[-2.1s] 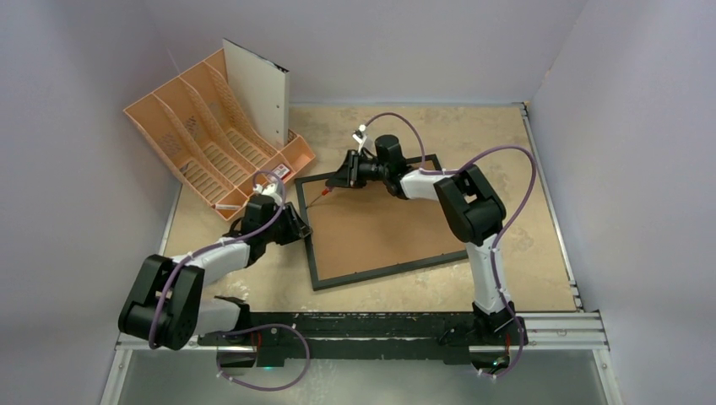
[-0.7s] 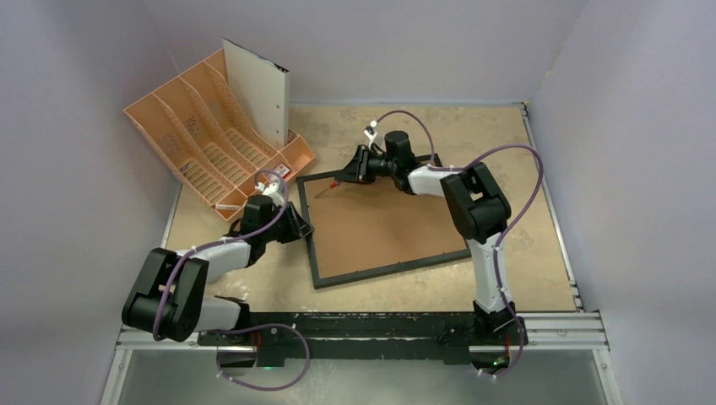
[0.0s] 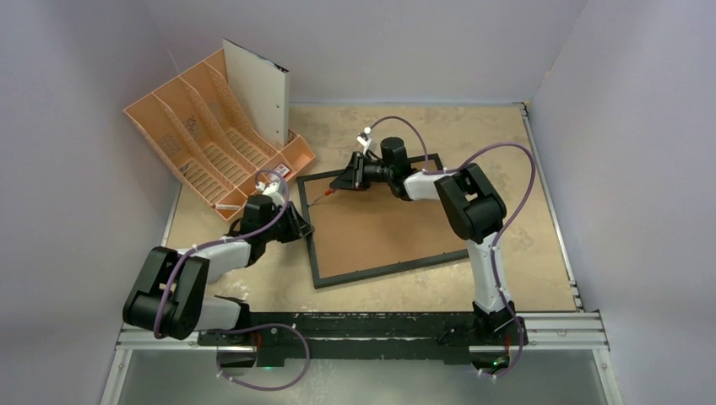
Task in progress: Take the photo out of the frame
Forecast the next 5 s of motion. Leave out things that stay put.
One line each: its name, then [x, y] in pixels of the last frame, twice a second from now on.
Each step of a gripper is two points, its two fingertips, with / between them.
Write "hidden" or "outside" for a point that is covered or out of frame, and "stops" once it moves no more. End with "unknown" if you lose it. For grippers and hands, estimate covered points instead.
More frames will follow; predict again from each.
red and blue screwdriver: [330, 191] [330, 191] [322, 186] [318, 187] [326, 191] [387, 195] [448, 200] [500, 206] [486, 223] [475, 232] [473, 233]
robot's left gripper: [305, 229]/[311, 227] [306, 229]/[312, 227] [306, 229]/[312, 227] [306, 229]/[311, 227] [306, 229]/[312, 228] [309, 229]/[315, 229] [309, 235]/[315, 235] [308, 240]/[314, 239] [308, 240]/[314, 239] [307, 242]/[312, 242] [305, 207]/[318, 209]
robot's right gripper: [331, 186]/[333, 187] [330, 187]/[332, 188] [317, 180]/[321, 180] [303, 184]/[309, 183] [320, 185]/[325, 184] [437, 152]/[441, 155] [492, 182]/[494, 187] [505, 201]/[506, 206] [495, 223]/[498, 235] [492, 214]/[499, 231] [466, 220]/[478, 236]

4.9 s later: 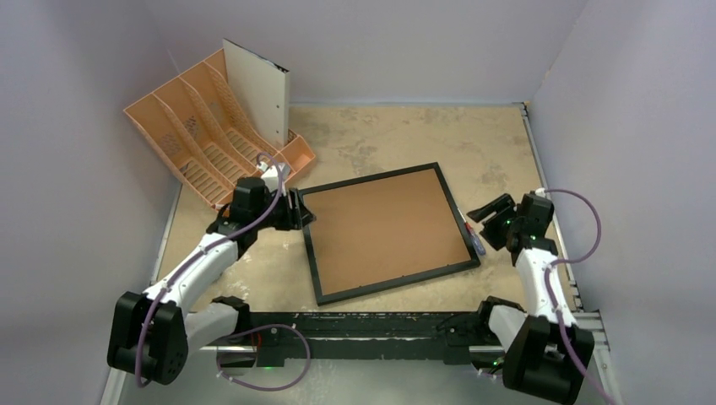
black picture frame: [383, 230] [383, 230] [383, 230] [379, 228] [367, 224] [365, 225] [372, 229] [376, 233] stops
brown backing board: [383, 230] [383, 230] [383, 230] [379, 228] [367, 224] [365, 225] [372, 229] [376, 233] stops
robot's left gripper: [302, 216]/[314, 217] [339, 169]/[352, 176] [347, 167]/[360, 176] [338, 179]/[351, 187] [319, 188]/[334, 195] [308, 200]/[324, 205] [310, 226]/[326, 228] [314, 256]/[328, 255] [302, 244]/[320, 242] [286, 236]/[308, 232] [278, 237]/[301, 232]
robot's right gripper: [470, 213]/[481, 230] [458, 243]/[471, 263] [445, 257]/[457, 277] [444, 244]/[455, 264] [436, 227]/[450, 244] [432, 196]/[447, 210] [427, 182]/[443, 193] [413, 179]/[431, 186] [423, 162]/[447, 168] [361, 234]/[387, 234] [315, 281]/[338, 279]

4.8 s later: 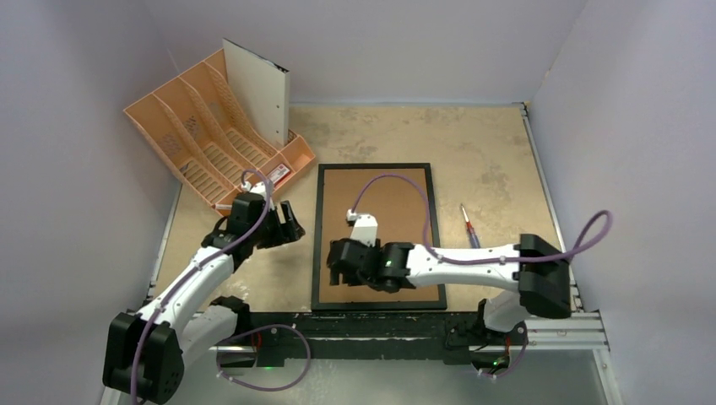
robot's left gripper: [281, 236]/[303, 231] [275, 238]/[297, 231] [272, 238]/[294, 231] [270, 238]/[293, 230] [271, 238]/[293, 230] [285, 235]/[307, 228] [302, 237]/[320, 229] [299, 236]/[318, 229] [285, 230]/[308, 220] [272, 225]/[295, 213] [276, 224]/[298, 213]
robot's right gripper: [334, 271]/[359, 269] [309, 281]/[326, 280] [310, 283]/[322, 282] [313, 282]/[321, 281] [316, 281]/[319, 281] [317, 280]/[318, 280] [316, 271]/[316, 271] [323, 291]/[337, 286] [312, 285]/[331, 281] [315, 283]/[327, 279] [315, 281]/[322, 279]

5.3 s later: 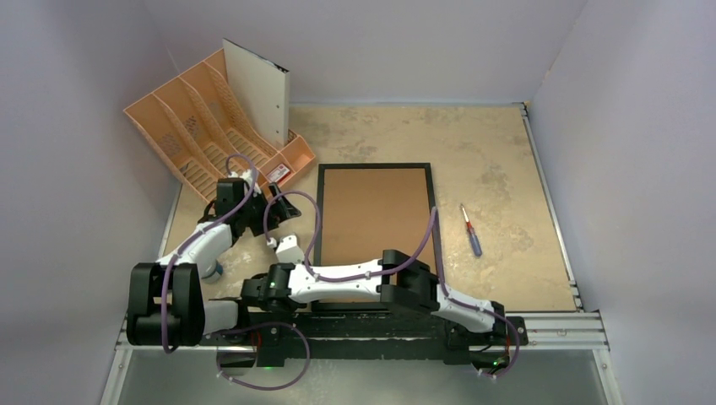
black picture frame: [377, 236] [377, 235] [377, 233] [378, 233] [378, 230] [371, 223] [358, 213] [346, 202] [357, 199] [357, 208] [344, 225]
brown backing board: [377, 236] [377, 235] [377, 233] [378, 233] [378, 230] [371, 224] [359, 216] [348, 208] hidden hidden hidden
sunflower photo: hidden hidden hidden hidden hidden hidden hidden hidden hidden [353, 211] [343, 227]
white mat board: hidden hidden hidden hidden hidden hidden hidden hidden hidden [353, 211] [343, 226]
robot's left gripper: [278, 224]/[299, 212] [294, 225]/[311, 215] [319, 230]/[333, 222] [333, 229]/[335, 225] [330, 226]/[334, 223] [323, 205]/[329, 202] [311, 173]/[319, 172] [338, 166]/[347, 169] [369, 180]/[380, 183] [390, 203]/[400, 207] [385, 249]/[393, 252]
robot's right gripper: [316, 279]/[319, 278] [313, 273]/[317, 273] [314, 271]/[318, 270] [319, 272]/[322, 271] [329, 253]/[355, 250] [391, 212]/[417, 221] [390, 216]/[413, 226] [359, 211]/[379, 220] [370, 207]/[389, 218] [425, 189]/[441, 208] [427, 204]/[444, 224]

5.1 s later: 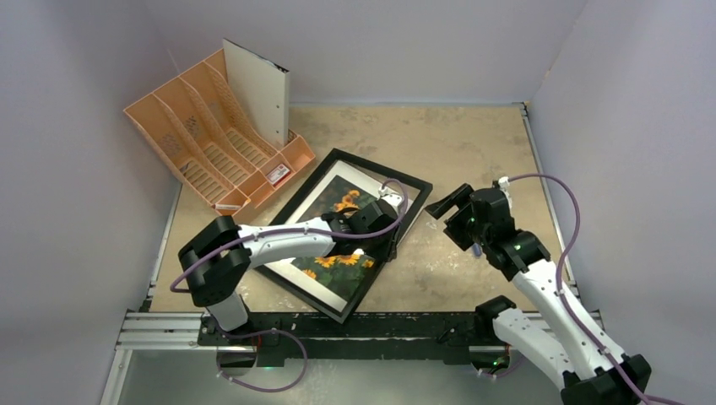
black picture frame: [340, 230] [342, 231] [343, 232] [353, 228] [365, 221] [374, 214] stops
white mat board: [340, 230] [342, 231] [343, 232] [352, 228] [362, 225] [367, 226] stops
robot's left gripper: [387, 251]/[396, 254] [390, 255]/[398, 258] [388, 258]/[405, 265] [354, 219]/[383, 228] [282, 218]/[314, 216] [272, 234]/[304, 228] [272, 243]/[304, 236] [263, 246]/[295, 238] [266, 247]/[298, 237] [254, 245]/[284, 230] [258, 251]/[283, 236]
robot's right gripper: [428, 208]/[445, 228] [411, 226]/[426, 245] [405, 230]/[410, 236] [421, 216]/[425, 220] [425, 216]/[430, 220] [434, 196]/[439, 200] [429, 190]/[438, 197] [432, 190]/[444, 197] [432, 190]/[445, 197] [432, 185]/[446, 192] [421, 197]/[436, 203]

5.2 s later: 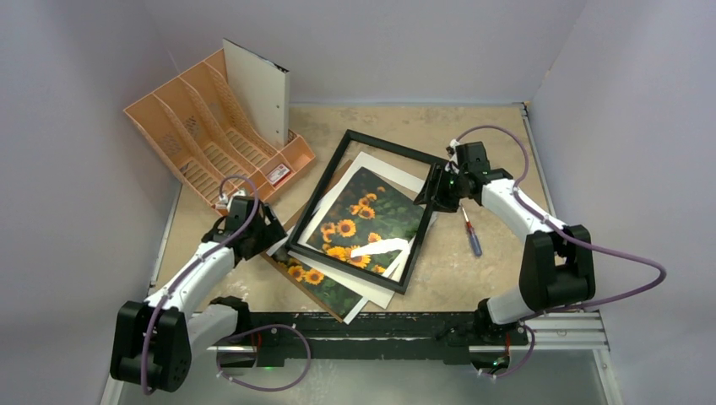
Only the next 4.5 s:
robot's left gripper: [261, 247]/[284, 233] [267, 247]/[285, 235] [274, 245]/[293, 230] [266, 253]/[288, 235] [261, 255]/[283, 238] [261, 256]/[282, 239] [265, 252]/[284, 238] [266, 245]/[286, 230] [268, 247]/[287, 233] [280, 242]/[295, 230]
robot's right gripper: [416, 202]/[430, 207] [411, 202]/[425, 208] [409, 203]/[422, 209] [408, 204]/[421, 209] [407, 205]/[420, 210] [406, 207]/[418, 213] [404, 210]/[417, 216] stops

